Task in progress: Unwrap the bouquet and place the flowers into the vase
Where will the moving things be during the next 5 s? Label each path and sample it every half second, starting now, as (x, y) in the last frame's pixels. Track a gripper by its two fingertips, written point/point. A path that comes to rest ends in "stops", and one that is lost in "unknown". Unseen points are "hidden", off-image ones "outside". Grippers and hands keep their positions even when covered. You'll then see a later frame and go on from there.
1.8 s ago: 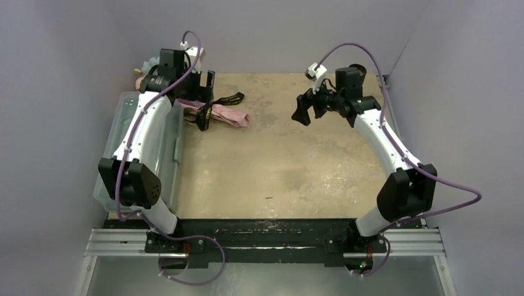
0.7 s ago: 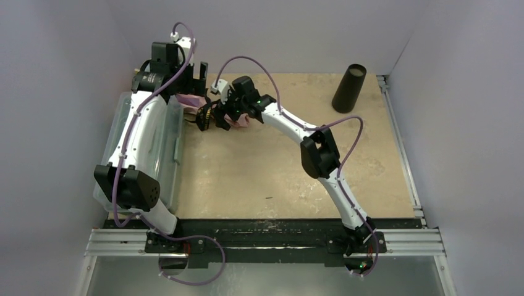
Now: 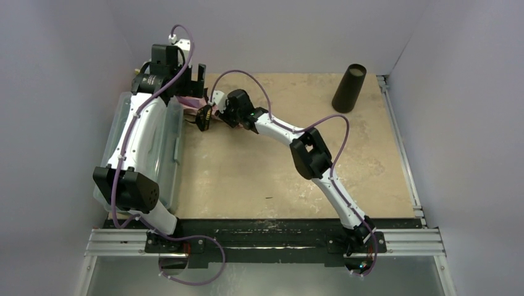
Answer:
flower bouquet in pink wrapping paper: (185, 98) (199, 98) (231, 100) (249, 109) (259, 115) (262, 119) (264, 121) stops
black ribbon with gold lettering: (211, 110) (219, 114) (252, 123) (258, 140) (261, 148) (262, 150) stops
robot's left gripper: (175, 86)/(201, 90) (177, 86)/(202, 89) (183, 87)/(207, 90) (209, 112)/(228, 115) (232, 126)/(248, 126) (245, 130)/(259, 131) (249, 126)/(261, 127) (222, 107)/(234, 121) (221, 117)/(232, 133) (220, 124)/(230, 141) (231, 147)/(233, 165)
robot's right gripper: (225, 119)/(228, 114) (243, 114)/(243, 114) (275, 126)/(275, 126) (278, 157)/(288, 154) (276, 143)/(288, 135) (277, 163)/(284, 158) (278, 165)/(284, 158) (289, 142)/(289, 125) (287, 145)/(283, 130) (284, 144)/(282, 139) (283, 138)/(283, 138)

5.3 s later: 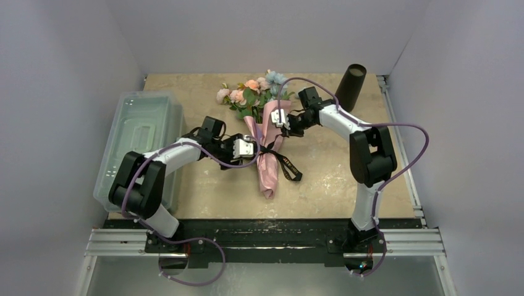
black ribbon with gold lettering: (264, 154) (264, 153) (265, 153) (265, 151) (263, 149) (260, 144) (259, 138) (259, 132) stops
robot's left gripper: (240, 152)/(240, 166) (244, 155)/(244, 158) (239, 153)/(239, 153) (232, 152)/(232, 152) (221, 149)/(221, 149) (217, 121)/(217, 121) (210, 103)/(210, 103) (210, 84)/(210, 84) (198, 60)/(198, 60) (176, 47)/(176, 47) (169, 48)/(169, 48)
robot's right gripper: (282, 136)/(282, 136) (285, 137)/(285, 137) (289, 134)/(289, 134) (293, 133)/(293, 133) (305, 130)/(305, 130) (310, 129)/(310, 129) (319, 120)/(319, 120) (321, 100)/(321, 100) (323, 94)/(323, 94) (335, 83)/(335, 83) (347, 88)/(347, 88)

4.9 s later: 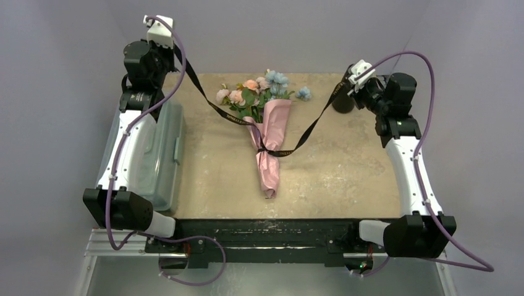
black ribbon with gold lettering: (259, 128) (261, 136) (262, 137) (259, 131) (272, 131) (292, 136) (306, 146) (313, 151) stops
robot's left gripper: (168, 46)/(168, 46) (182, 77)/(182, 77) (185, 79)/(185, 79) (183, 42)/(183, 42) (236, 19)/(236, 19) (325, 58)/(325, 58) (371, 90)/(371, 90) (339, 88)/(350, 99) (246, 78)/(257, 90) (253, 134)/(255, 148) (264, 145)/(265, 160)
robot's right gripper: (347, 85)/(347, 85) (346, 119)/(346, 119) (347, 140)/(347, 140) (352, 136)/(352, 136) (356, 134)/(356, 134) (353, 149)/(353, 149) (349, 161)/(349, 161) (340, 175)/(347, 160) (310, 156)/(314, 142) (278, 143)/(281, 133) (279, 143)/(280, 142)

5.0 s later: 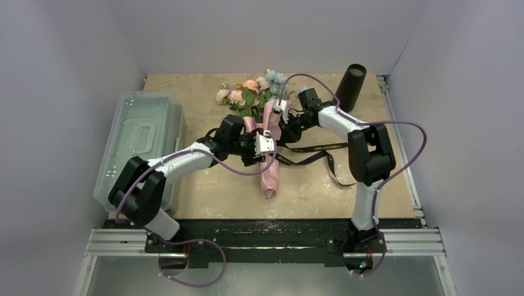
robot's left gripper: (264, 145)/(265, 160) (260, 149)/(262, 159) (262, 152)/(263, 159) (273, 146)/(273, 152) (269, 146)/(269, 146) (249, 139)/(249, 139) (267, 138)/(267, 143) (273, 145)/(273, 150) (277, 140)/(277, 140) stops
robot's right gripper: (280, 143)/(280, 142) (293, 141)/(293, 141) (298, 145)/(298, 145) (297, 147)/(297, 147) (299, 149)/(299, 149) (301, 152)/(301, 152) (301, 152)/(301, 152) (300, 152)/(300, 152) (300, 152)/(300, 152) (297, 150)/(301, 139) (287, 144)/(289, 131)

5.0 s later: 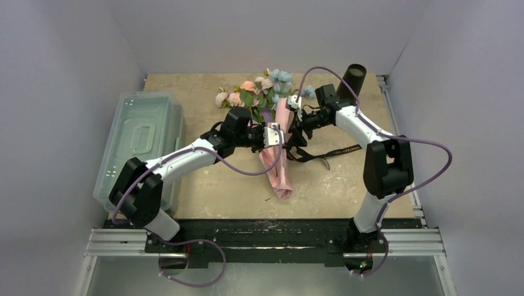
black ribbon with gold lettering: (314, 152) (314, 151) (312, 150) (310, 149) (309, 148) (309, 148) (308, 147) (307, 147) (306, 148) (303, 149) (301, 150)
robot's left gripper: (277, 141)/(277, 141) (275, 140)/(275, 140) (266, 142)/(266, 142) (275, 144)/(274, 154) (284, 149)/(279, 160) (278, 148)/(278, 149) (273, 140)/(273, 141) (278, 141)/(274, 153) (274, 140)/(274, 140) (245, 133)/(245, 133) (270, 127)/(274, 146)
robot's right gripper: (287, 145)/(288, 133) (288, 146)/(288, 146) (285, 136)/(285, 136) (274, 131)/(274, 131) (262, 133)/(262, 133) (258, 134)/(258, 134) (257, 131)/(257, 131) (252, 130)/(252, 130) (245, 133)/(245, 133) (261, 112)/(263, 104) (295, 111)/(301, 106)

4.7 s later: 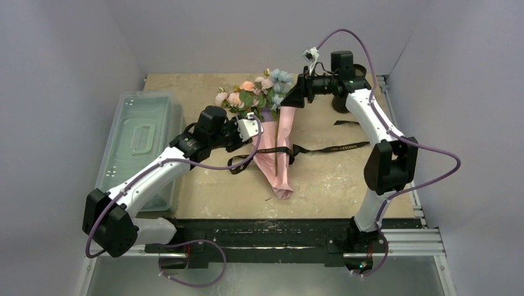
black ribbon with gold lettering: (301, 150) (301, 150) (299, 149) (295, 150) (295, 150) (303, 144) (310, 138) (310, 129) (314, 117) (315, 117) (319, 109)
robot's left gripper: (243, 131)/(246, 139) (278, 141)/(280, 155) (264, 145)/(264, 145) (215, 138)/(217, 140) (214, 123)/(226, 134) (228, 102)/(241, 118) (286, 107)/(293, 131) (308, 126)/(314, 143) (317, 127)/(317, 127) (334, 82)/(334, 82) (340, 49)/(340, 49)
robot's right gripper: (280, 104)/(285, 97) (314, 112)/(322, 107) (341, 121)/(354, 116) (357, 125)/(373, 120) (365, 129)/(381, 125) (369, 123)/(369, 123) (375, 46)/(375, 46) (380, 13)/(380, 13) (374, 27)/(374, 27) (349, 83)/(351, 82) (328, 112)/(339, 99)

